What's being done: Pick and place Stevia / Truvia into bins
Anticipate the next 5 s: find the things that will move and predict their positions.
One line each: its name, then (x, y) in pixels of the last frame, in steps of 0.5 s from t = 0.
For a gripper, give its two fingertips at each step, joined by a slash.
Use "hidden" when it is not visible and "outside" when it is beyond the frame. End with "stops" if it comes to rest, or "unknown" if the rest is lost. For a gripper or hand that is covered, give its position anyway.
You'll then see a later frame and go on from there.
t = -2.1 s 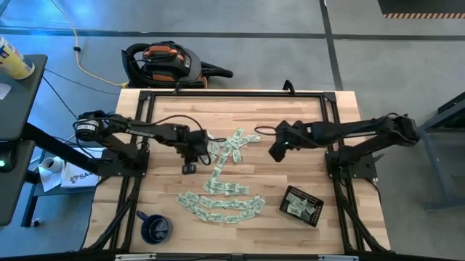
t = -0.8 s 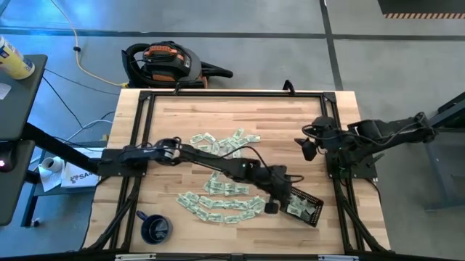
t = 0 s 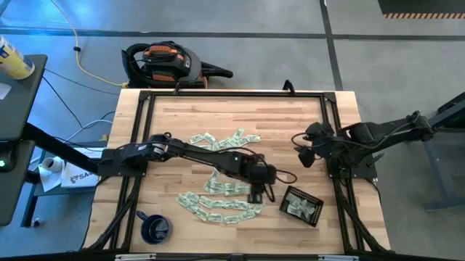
green sweetener packet: hidden hidden hidden hidden hidden (249, 169) (281, 185) (291, 196) (293, 200) stops
robot's left gripper: (263, 176)/(263, 186) (229, 157)/(232, 164) (193, 154)/(199, 157) (189, 149)/(196, 151) (193, 150)/(193, 150) (233, 164)/(233, 164) (286, 185)/(286, 185) (288, 194)/(290, 199) (261, 178)/(263, 186) (241, 168)/(244, 174) (264, 187)/(267, 194)
robot's right gripper: (296, 149)/(303, 139) (300, 155)/(307, 145) (298, 152)/(306, 142) (297, 152)/(305, 142) (296, 151)/(305, 142) (294, 140)/(302, 131) (299, 133)/(306, 124) (299, 134)/(307, 125) (307, 146)/(316, 136) (299, 195)/(303, 183) (291, 197)/(295, 188)

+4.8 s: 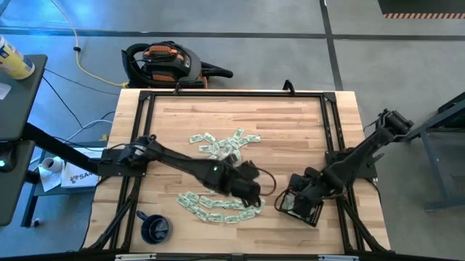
black mesh basket: (302, 206) (302, 206) (299, 204) (294, 200) (291, 195) (291, 191) (290, 187) stops
green sweetener packet: hidden hidden hidden (290, 200) (288, 197) hidden hidden (286, 186) stops
green sweetener packet: (293, 200) hidden hidden hidden hidden hidden hidden (283, 181) stops
green sweetener packet: (196, 138) (196, 138) (196, 138) (196, 138) (196, 138) (196, 138) hidden (196, 138) (204, 138) (225, 136) (246, 133)
robot's left gripper: (250, 174)/(253, 181) (261, 188)/(264, 194) (238, 174)/(240, 179) (227, 167)/(229, 172) (223, 166)/(226, 172) (223, 166)/(226, 171) (204, 139)/(208, 143) (195, 133)/(198, 138) (192, 135)/(196, 143) (195, 140)/(195, 140) (247, 139)/(247, 140)
robot's right gripper: (294, 201)/(298, 190) (289, 195)/(294, 185) (287, 191)/(291, 182) (277, 174)/(282, 164) (286, 192)/(290, 182) (278, 181)/(282, 172) (281, 169)/(285, 160) (280, 151)/(285, 143) (275, 140)/(280, 133) (267, 135)/(273, 129) (275, 115)/(281, 110)

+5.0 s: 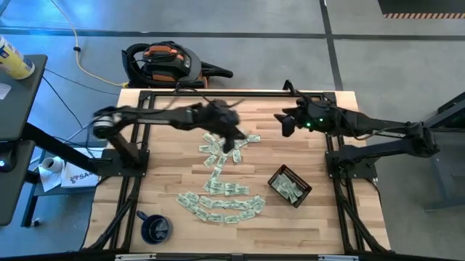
green sweetener packet: (246, 133) (270, 165) (280, 181) stops
green sweetener packet: (209, 138) hidden hidden (209, 138) (209, 138) (209, 138) (209, 138) (231, 148) (267, 165) (287, 186) (286, 184)
robot's left gripper: (247, 139)/(247, 140) (276, 175)/(276, 176) (282, 185)/(280, 189) (246, 147)/(246, 154) (209, 134)/(211, 139) (212, 132)/(211, 140) (210, 138)/(210, 141) (222, 139)/(222, 139) (270, 171)/(270, 171) (290, 182)/(290, 183) (275, 171)/(275, 182)
robot's right gripper: (275, 115)/(281, 110) (282, 112)/(289, 108) (285, 115)/(293, 111) (288, 119)/(296, 115) (291, 135)/(298, 128) (282, 144)/(287, 136) (279, 148)/(284, 140) (280, 149)/(286, 142) (285, 133)/(292, 130) (287, 137)/(293, 132) (294, 139)/(300, 133)

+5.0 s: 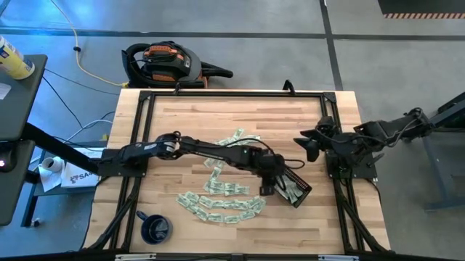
green sweetener packet: (253, 138) hidden hidden hidden hidden (290, 188) stops
green sweetener packet: (243, 141) (243, 141) (243, 141) (243, 141) (243, 141) (243, 141) (243, 141) hidden hidden hidden (280, 178)
robot's left gripper: (275, 171)/(275, 182) (250, 134)/(253, 142) (258, 134)/(258, 142) (255, 135)/(256, 142) (260, 143)/(260, 144) (281, 190)/(281, 191) (287, 174)/(287, 178) (248, 143)/(250, 149) (244, 137)/(248, 147) (244, 145)/(244, 145) (275, 176)/(275, 176)
robot's right gripper: (294, 139)/(300, 133) (299, 134)/(305, 128) (299, 133)/(306, 128) (296, 136)/(303, 131) (297, 144)/(302, 139) (298, 147)/(303, 141) stops

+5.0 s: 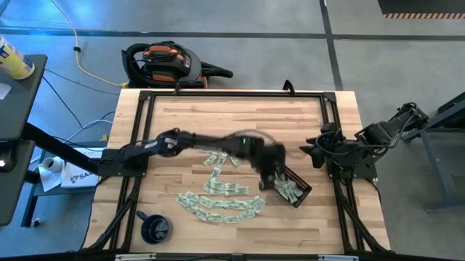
green sweetener packet: (238, 134) hidden hidden hidden hidden hidden hidden (287, 182) (290, 186) stops
robot's left gripper: (275, 176)/(275, 176) (294, 181)/(295, 183) (282, 171)/(283, 180) (246, 126)/(250, 132) (231, 130)/(237, 136) (240, 133)/(242, 135) (251, 163)/(252, 163) (286, 180)/(286, 181) (277, 181)/(279, 184) (244, 166)/(245, 169) (267, 180)/(268, 180)
robot's right gripper: (300, 147)/(305, 141) (300, 148)/(305, 142) (300, 148)/(305, 142) (301, 146)/(307, 140) (301, 148)/(308, 142) (300, 150)/(306, 144) (299, 149)/(306, 143) (299, 149)/(305, 144) (299, 153)/(305, 147) (291, 182)/(294, 176) (291, 186)/(291, 185)

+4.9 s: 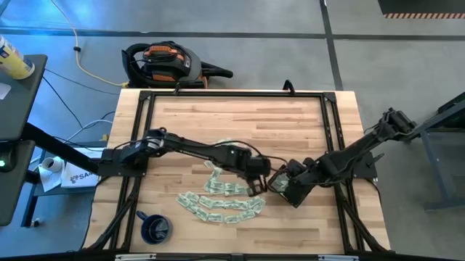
green sweetener packet: hidden hidden hidden hidden hidden (206, 149) (206, 149) (228, 152) (257, 156) (274, 166) (283, 178)
robot's left gripper: (258, 176)/(258, 176) (251, 176)/(251, 177) (232, 156)/(233, 159) (224, 148)/(226, 151) (208, 137)/(211, 140) (202, 139)/(204, 146) (204, 146)/(205, 151) (204, 144)/(204, 145) (250, 150)/(250, 150) (286, 169)/(286, 169) (281, 171)/(283, 175)
robot's right gripper: (290, 185)/(291, 184) (290, 189)/(290, 189) (283, 187)/(283, 187) (281, 183)/(281, 183) (281, 169)/(281, 169) (275, 163)/(284, 157) (278, 161)/(287, 155) (277, 158)/(286, 152) (287, 150)/(295, 143) (295, 145)/(302, 139) (296, 146)/(303, 139)

